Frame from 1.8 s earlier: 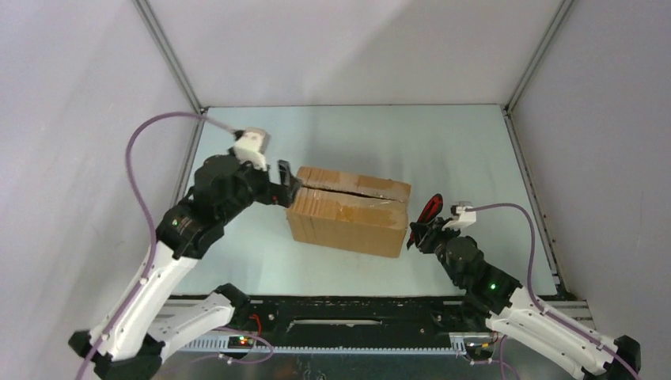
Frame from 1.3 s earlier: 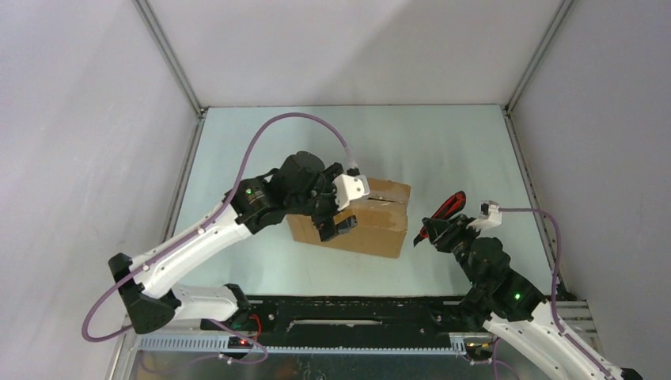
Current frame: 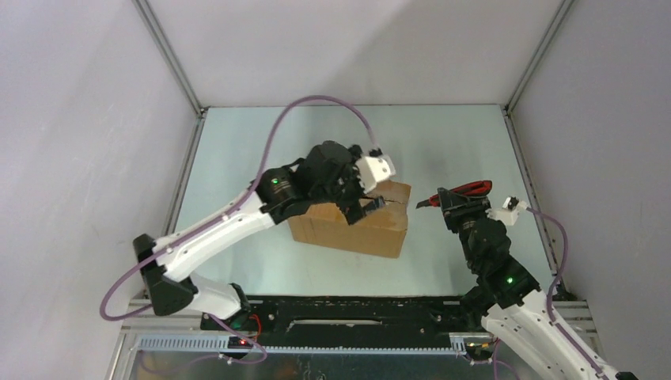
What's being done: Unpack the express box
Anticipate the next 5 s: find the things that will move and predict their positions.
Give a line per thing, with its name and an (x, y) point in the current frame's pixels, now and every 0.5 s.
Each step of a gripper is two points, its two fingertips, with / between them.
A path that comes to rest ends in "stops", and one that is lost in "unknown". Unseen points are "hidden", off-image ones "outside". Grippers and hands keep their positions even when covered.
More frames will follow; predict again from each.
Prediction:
red and black utility knife: (456, 194) (450, 194) (444, 195) (444, 195) (444, 195) (443, 195) (439, 195) (435, 195) (422, 194) (425, 189) (436, 191)
robot's left gripper: (358, 174)/(372, 207) (259, 160)/(291, 156) (262, 168)/(288, 158) (268, 170)/(293, 159) (270, 171)/(294, 159) (272, 172)/(296, 160) (273, 173)/(297, 160) (281, 186)/(302, 173) (290, 187)/(309, 176) (290, 195)/(304, 184) (273, 196)/(298, 183)
robot's right gripper: (441, 189)/(442, 192) (436, 188)/(436, 192) (431, 189)/(431, 193) (433, 189)/(433, 193) (432, 189)/(432, 193) (430, 188)/(430, 192) (430, 189)/(430, 193) (424, 188)/(423, 191) (408, 191)/(407, 194) (415, 184)/(414, 188) (424, 188)/(423, 191)

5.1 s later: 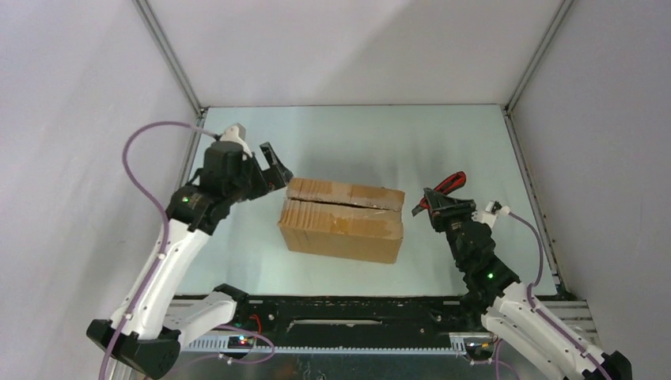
red and black utility knife: (439, 192) (411, 186) (384, 180) (380, 193) (377, 205) (380, 211) (397, 206) (419, 202) (432, 205) (440, 208) (438, 205)
robot's left gripper: (262, 185)/(290, 174) (323, 173)/(347, 186) (346, 157)/(363, 174) (370, 149)/(377, 161) (378, 168)/(379, 168) (385, 178)/(385, 179) (391, 183)/(392, 184) (360, 154)/(379, 172) (348, 196)/(361, 228) (361, 203)/(367, 238) (357, 197)/(365, 231)
robot's right gripper: (427, 188)/(427, 192) (416, 165)/(416, 167) (368, 189)/(369, 187) (359, 208)/(360, 205) (360, 212)/(362, 204) (361, 216)/(361, 208) (365, 203)/(365, 200) (419, 181)/(419, 182) (443, 191)/(442, 194) stops

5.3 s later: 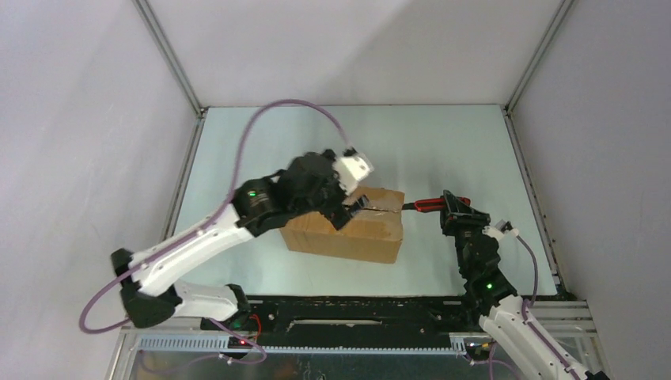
red and black utility knife: (436, 204) (435, 203) (432, 203) (429, 202) (429, 197) (431, 193) (423, 193) (400, 192) (388, 196) (384, 204) (373, 216)
robot's left gripper: (335, 179)/(356, 208) (290, 149)/(321, 155) (267, 188)/(295, 176) (284, 194)/(310, 181) (286, 201)/(314, 188) (265, 183)/(298, 177) (340, 172)/(365, 189) (371, 205)/(386, 222) (390, 209)/(397, 220) (389, 223)/(390, 225) (372, 238)/(373, 241)
robot's right gripper: (446, 191)/(444, 195) (442, 190)/(439, 194) (440, 190)/(438, 194) (434, 189)/(432, 193) (422, 182)/(421, 187) (435, 174)/(434, 178) (426, 159)/(426, 161) (394, 165)/(395, 164) (376, 172)/(377, 170) (375, 183)/(377, 181) (384, 208)/(386, 197)

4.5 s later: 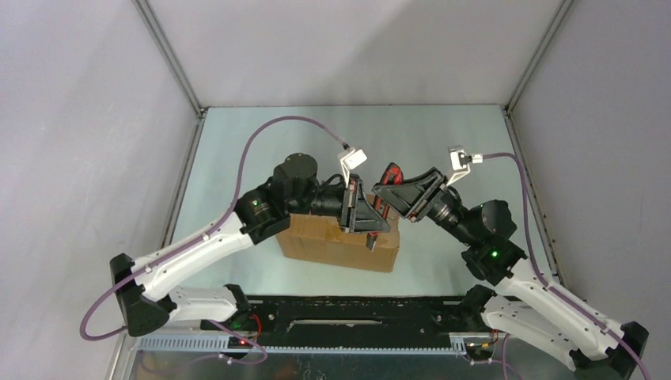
red and black utility knife: (384, 205) (373, 217) (372, 231) (393, 218) (389, 225) (382, 240) stops
robot's left gripper: (387, 224)/(389, 225) (372, 240)/(373, 242) (368, 250)/(369, 255) (374, 238)/(379, 252) (379, 233)/(379, 234) (371, 246)/(372, 246) (372, 246)/(372, 246) (372, 244)/(372, 245) (370, 248)/(370, 248) (368, 250)/(368, 251) (367, 253)/(367, 253)
robot's right gripper: (376, 184)/(377, 182) (384, 210)/(386, 198) (383, 213)/(384, 210) (411, 199)/(411, 198) (405, 209)/(405, 205) (387, 232)/(387, 225) (382, 231)/(382, 229) (381, 237)/(381, 231) (382, 245)/(382, 236) (383, 247)/(383, 236) (377, 248)/(378, 240)

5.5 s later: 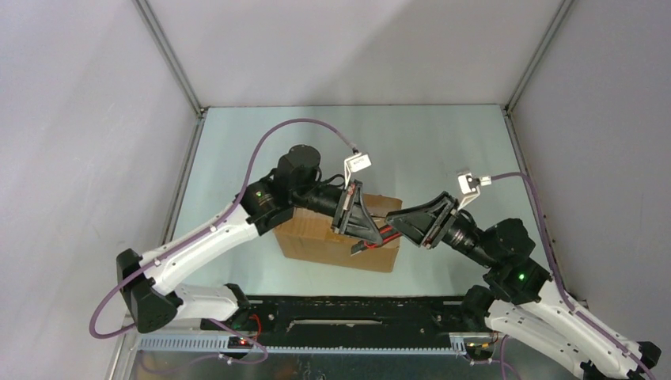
red and black utility knife: (391, 232) (404, 216) (409, 209) (415, 206) (418, 210) (422, 215) (439, 218) (443, 218) (441, 216) (435, 214) (432, 212)
robot's left gripper: (383, 239)/(383, 240) (396, 223)/(396, 223) (401, 220)/(401, 220) (401, 217)/(403, 218) (405, 223)/(405, 223) (408, 227)/(408, 227) (363, 201)/(384, 217) (349, 206)/(360, 240) (354, 203)/(362, 239) (356, 210)/(363, 245) (357, 210)/(363, 245)
robot's right gripper: (384, 216)/(386, 213) (385, 205)/(389, 202) (392, 201)/(392, 199) (398, 195)/(398, 194) (397, 196)/(396, 193) (398, 196)/(398, 195) (426, 195)/(425, 196) (438, 195)/(437, 198) (440, 192)/(439, 196) (432, 193)/(430, 197) (429, 189)/(427, 193)

